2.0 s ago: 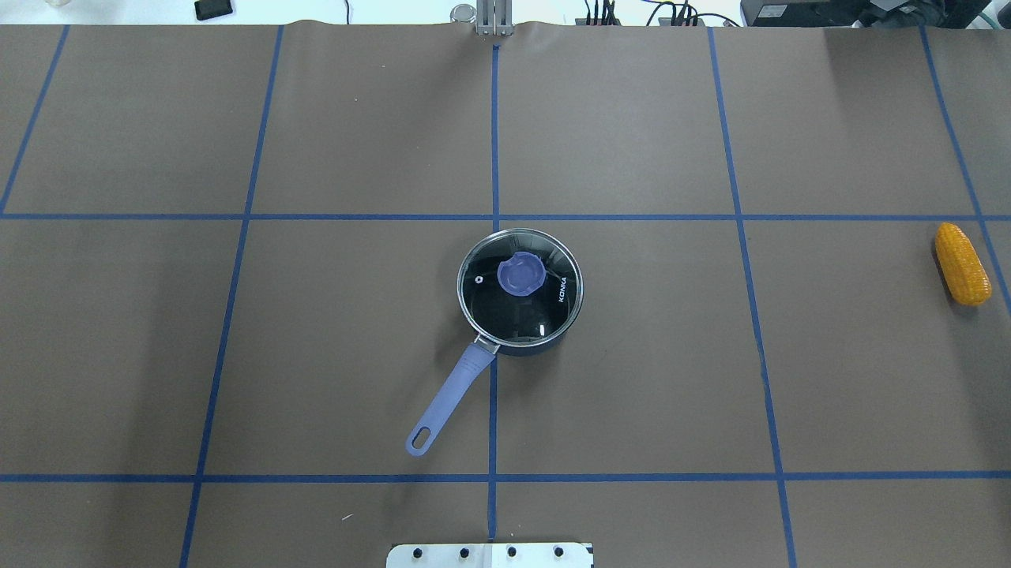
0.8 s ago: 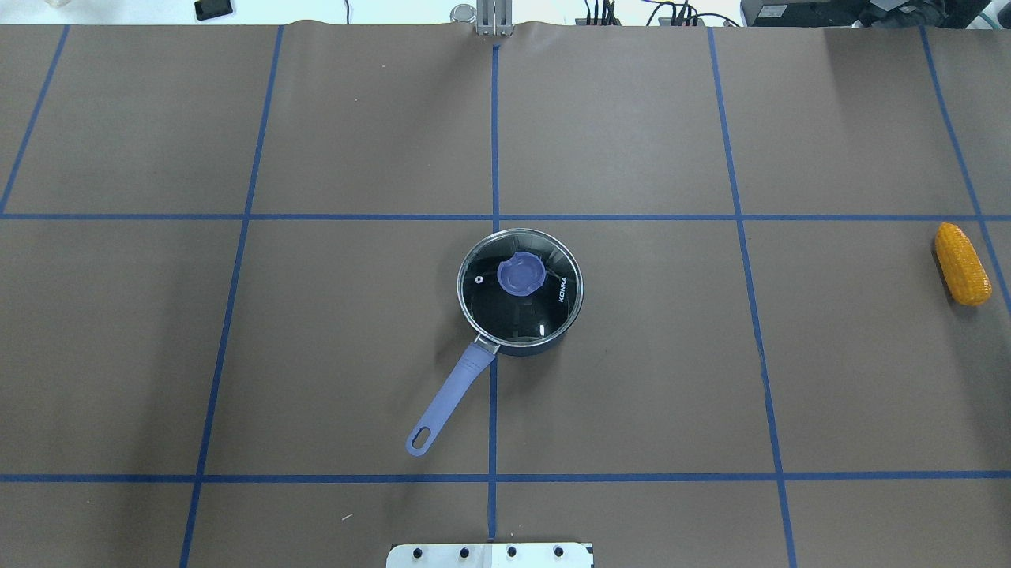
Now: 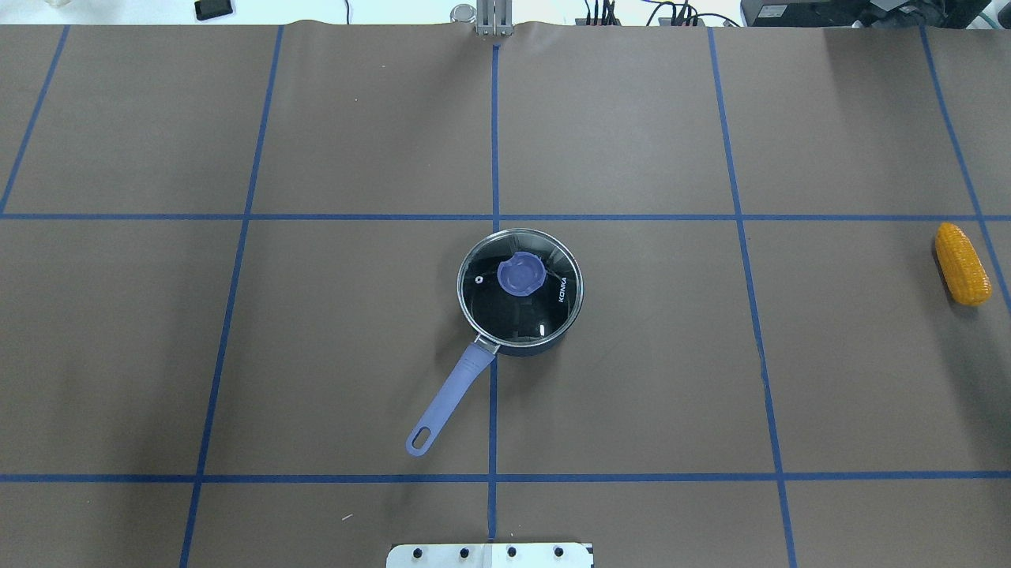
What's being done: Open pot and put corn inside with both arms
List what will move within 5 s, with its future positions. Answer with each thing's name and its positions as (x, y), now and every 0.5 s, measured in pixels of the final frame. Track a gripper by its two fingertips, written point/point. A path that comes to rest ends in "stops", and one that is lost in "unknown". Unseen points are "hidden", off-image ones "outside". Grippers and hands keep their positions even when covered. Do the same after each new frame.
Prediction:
robot's left gripper: outside outside (46, 174)/(96, 183) (215, 194)/(275, 199) (382, 245)/(451, 243) (481, 251)/(550, 244) (489, 270)/(555, 264) (491, 274)/(555, 269) (500, 274)/(555, 269) (507, 272)/(553, 269) (492, 271)/(542, 268)

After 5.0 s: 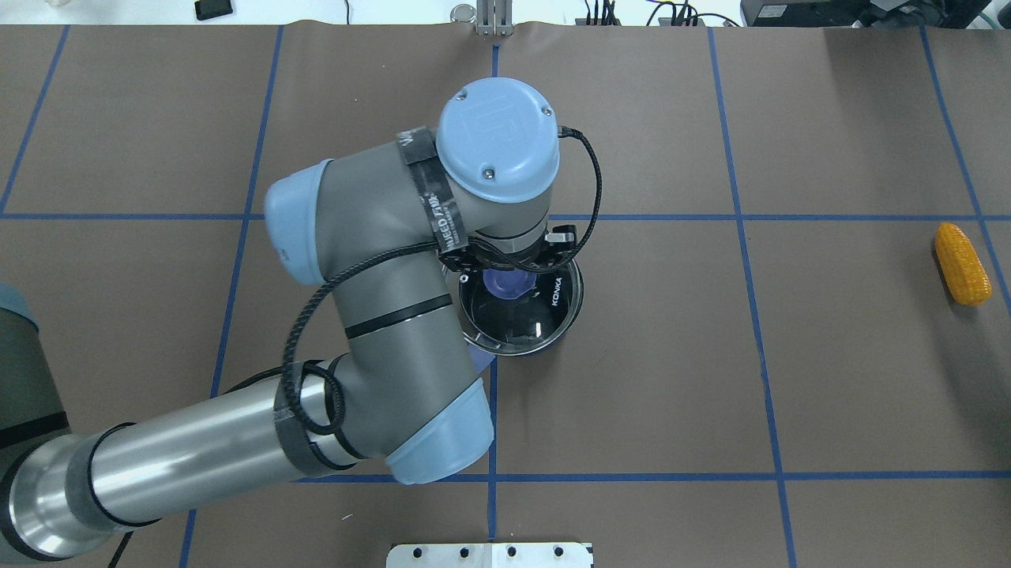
glass lid with blue knob: (513, 290) (354, 277) (165, 264) (58, 289) (50, 318) (53, 327) (58, 327) (70, 322) stops
robot's left gripper: (484, 272)/(535, 270) (334, 256)/(387, 265) (142, 235)/(192, 254) (44, 264)/(85, 288) (38, 299)/(68, 322) (41, 312)/(70, 332) (46, 311)/(76, 331) (57, 302)/(88, 323) (45, 279)/(87, 305) outside outside

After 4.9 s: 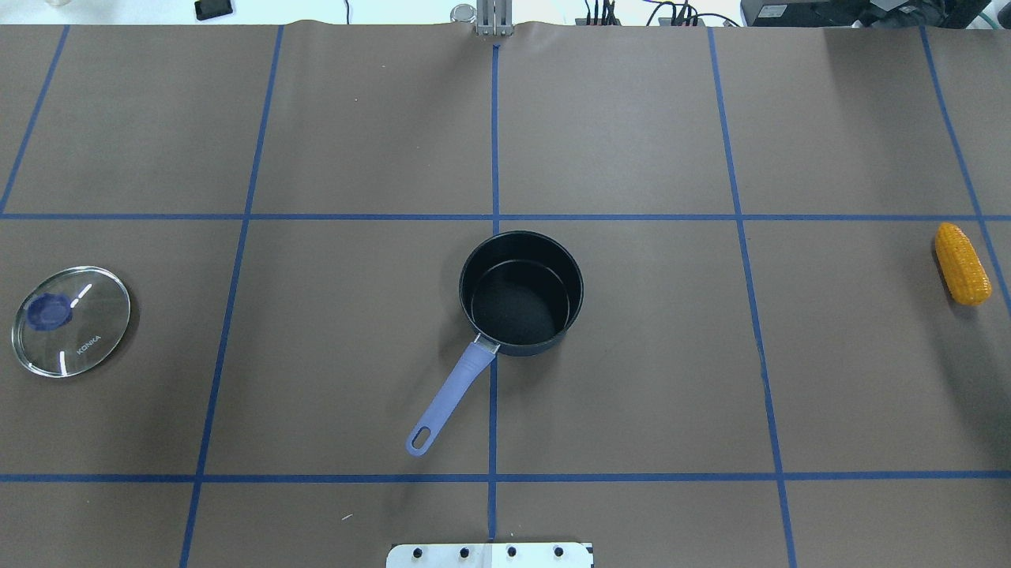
yellow corn cob: (962, 263) (962, 263) (962, 263) (962, 263) (958, 262) (926, 241) (855, 191) (718, 220) (580, 269) (527, 294) (515, 298)
robot's right gripper: outside outside (980, 262)/outside (939, 275)/(990, 263) (935, 276)/(973, 266) (919, 254)/(939, 248) (831, 202)/(851, 197) (693, 228)/(716, 227) (562, 276)/(587, 279) (502, 300)/(527, 304) (487, 286)/(544, 298)

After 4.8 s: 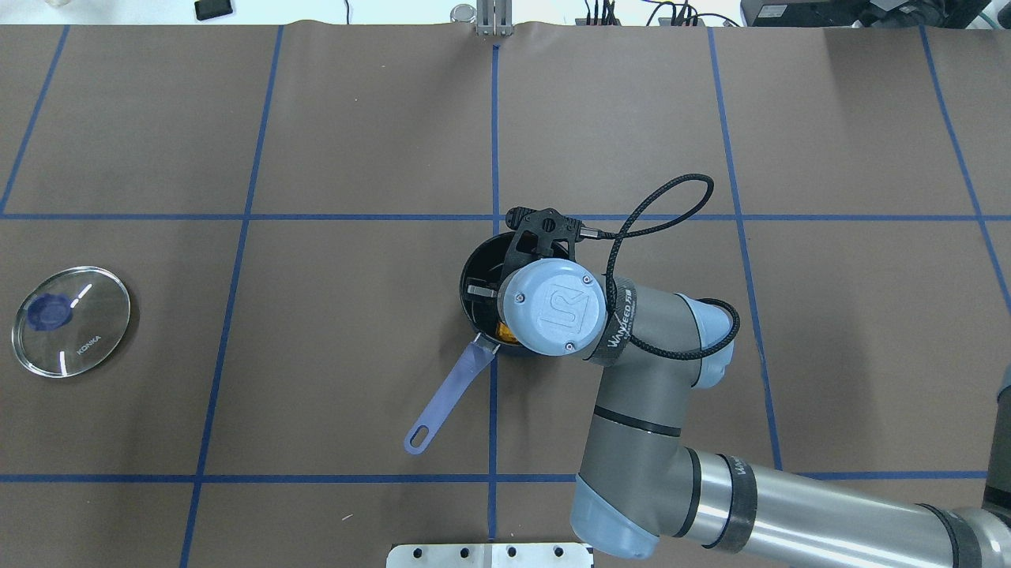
robot's right gripper: (495, 295)/(531, 303) (505, 265)/(565, 278) (619, 185)/(683, 188) (805, 133)/(868, 116) (982, 145)/outside outside outside stops

